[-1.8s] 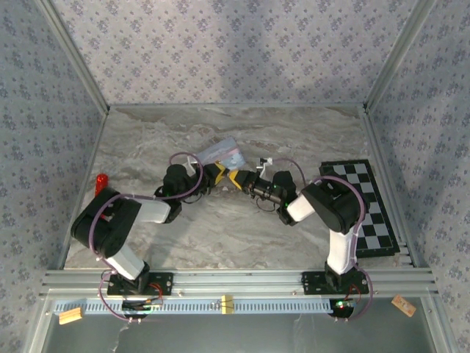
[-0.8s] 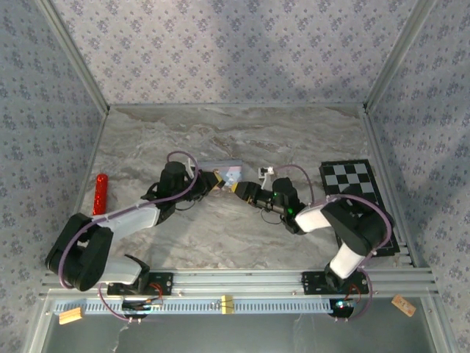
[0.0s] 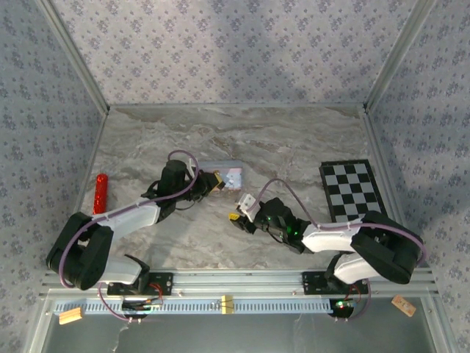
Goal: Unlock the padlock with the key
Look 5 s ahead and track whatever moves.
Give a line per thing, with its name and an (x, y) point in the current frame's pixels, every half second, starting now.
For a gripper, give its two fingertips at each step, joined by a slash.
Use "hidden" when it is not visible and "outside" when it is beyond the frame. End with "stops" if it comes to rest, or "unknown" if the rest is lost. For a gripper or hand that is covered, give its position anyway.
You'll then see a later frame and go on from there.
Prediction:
robot's right gripper: (230, 214)/(236, 204) (229, 206)/(235, 196) (226, 198)/(232, 190) (228, 198)/(233, 191) (227, 194)/(230, 191) stops

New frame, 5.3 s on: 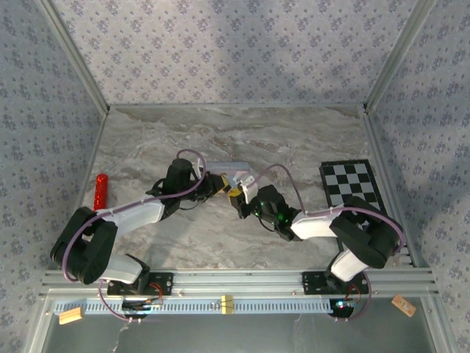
blue and pink tin box: (228, 177) (233, 175) (239, 174) (246, 172) (248, 172) (249, 172) (247, 172) (243, 171) stops
small dark padlock: (227, 188) (231, 191) (236, 194) (243, 197) (245, 196) (248, 195) (251, 194) stops
small silver key: (230, 193) (235, 199) (240, 204) (245, 207) (248, 207) (250, 206) (253, 204) stops
robot's left gripper: (225, 185)/(227, 184) (227, 187)/(228, 186) (228, 191)/(232, 189) (218, 194)/(226, 190) (213, 165)/(225, 163) (222, 163)/(234, 163) (218, 165)/(228, 165) (215, 176)/(225, 174) (214, 181)/(225, 179) stops
robot's right gripper: (230, 193)/(231, 192) (232, 197)/(232, 196) (238, 204)/(238, 203) (245, 207)/(245, 207) (247, 207)/(247, 207) (249, 206)/(249, 206) (255, 202)/(255, 202) (255, 202)/(255, 202) (257, 201)/(257, 201) (257, 202)/(261, 202) (255, 201)/(265, 200)

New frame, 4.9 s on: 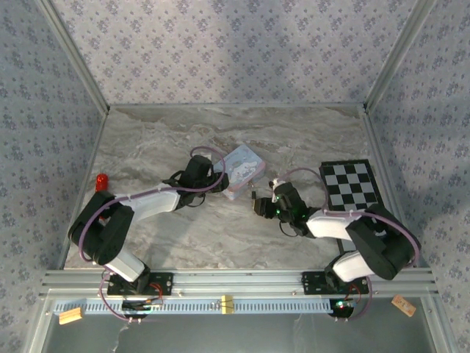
blue and pink tin box: (239, 171) (239, 171) (239, 171) (239, 171) (239, 171) (239, 171) (238, 171) (238, 171) (238, 169) (234, 165) (228, 165)
small dark padlock: (253, 192) (253, 191) (253, 191) (253, 191) (253, 190) (252, 189) (252, 189) (256, 188) (263, 188) hidden hidden
small silver key: (254, 202) (255, 202) (255, 203) (255, 202) (256, 201) (256, 199) (257, 198) (260, 197) (264, 196) hidden hidden
robot's left gripper: (215, 181)/(225, 179) (215, 181)/(225, 180) (215, 181)/(225, 180) (215, 182)/(225, 180) (215, 182)/(225, 180) (215, 181)/(225, 179) (215, 183)/(226, 180) (216, 183)/(226, 181) (214, 180)/(225, 177) (209, 173)/(219, 171) (198, 169)/(209, 166)
robot's right gripper: (256, 203)/(264, 203) (255, 193)/(265, 193) (252, 196)/(260, 197) (252, 194)/(256, 195) (253, 194)/(255, 194) (254, 192)/(255, 193) (251, 189)/(253, 190) (254, 185)/(255, 186) (264, 188)/(266, 189) (277, 196)/(279, 196) (277, 216)/(279, 216)

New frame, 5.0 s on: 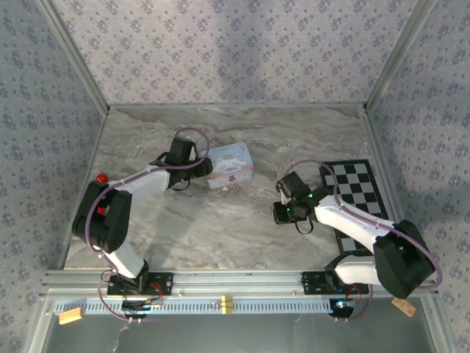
robot's left gripper: (198, 169)/(209, 166) (181, 173)/(194, 171) (159, 182)/(174, 179) (148, 188)/(165, 185) (146, 189)/(164, 185) (143, 190)/(161, 186) (142, 190)/(161, 186) (137, 192)/(159, 185) (112, 185)/(138, 174) (120, 182)/(146, 174) (132, 175)/(157, 173)
robot's right gripper: (277, 217)/(279, 216) (279, 222)/(281, 222) (284, 223)/(286, 223) (288, 222)/(291, 222) (286, 222)/(291, 221) (284, 223)/(297, 219) (273, 221)/(298, 214) (283, 191)/(310, 188) (323, 177)/(350, 183) (321, 172)/(348, 175) (313, 169)/(339, 168)

